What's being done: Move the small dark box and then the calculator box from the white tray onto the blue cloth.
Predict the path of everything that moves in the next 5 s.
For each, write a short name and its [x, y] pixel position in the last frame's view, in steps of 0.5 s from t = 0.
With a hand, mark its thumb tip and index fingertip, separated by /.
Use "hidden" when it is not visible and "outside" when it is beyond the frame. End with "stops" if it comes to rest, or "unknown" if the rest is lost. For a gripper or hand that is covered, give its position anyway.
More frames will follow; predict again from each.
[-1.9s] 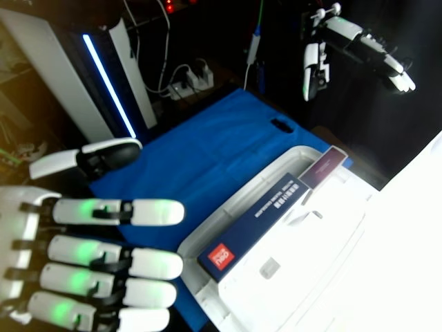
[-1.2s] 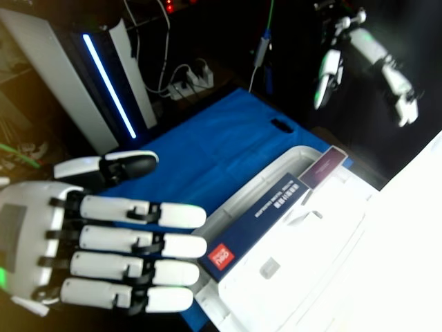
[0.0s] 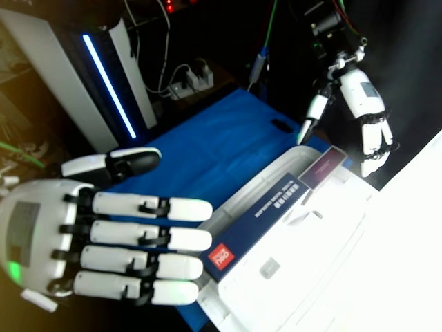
small maroon and white mouse box: [323, 174] [321, 173] [321, 160] [308, 137] [272, 124] [250, 121] [243, 128] [243, 129] [244, 133] stops
left robot hand: [160, 156]/[212, 210] [160, 155]/[213, 209] [162, 154]/[216, 207] [164, 154]/[219, 204] [164, 155]/[218, 205] [164, 154]/[218, 205] [163, 153]/[217, 206] [164, 152]/[219, 204] [164, 153]/[220, 195] [184, 173]/[257, 233] [194, 194]/[273, 282]
right robot hand: [299, 144]/[365, 176] [307, 149]/[346, 173] [317, 140]/[338, 161] [310, 117]/[329, 138] [279, 101]/[293, 122] [259, 99]/[269, 122] [252, 107]/[260, 131] [251, 110]/[261, 134] [243, 109]/[273, 140] [245, 106]/[284, 133] [240, 101]/[281, 125]

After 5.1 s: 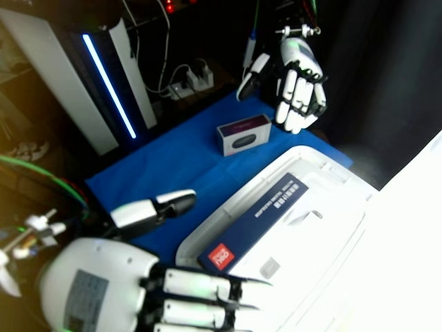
navy and white calculator box: [253, 233] [253, 233] [248, 227] [250, 195] [246, 155] [222, 151] [204, 156] [193, 156] [191, 158] [177, 158] [177, 160]
left robot hand: [195, 198]/[275, 291] [207, 201]/[280, 285] [213, 230]/[254, 260] [210, 197]/[257, 216] [198, 158]/[246, 180] [182, 148]/[224, 169] [167, 148]/[207, 171] [157, 140]/[194, 166] [163, 142]/[199, 162] [156, 122]/[208, 149] [153, 110]/[216, 138]
right robot hand: [238, 100]/[279, 123] [242, 82]/[301, 84] [245, 71]/[313, 66] [252, 75]/[323, 74] [265, 84]/[338, 82] [268, 91]/[342, 91] [265, 96]/[338, 100] [264, 98]/[336, 103] [263, 98]/[332, 104] [263, 100]/[331, 106] [266, 97]/[334, 103]

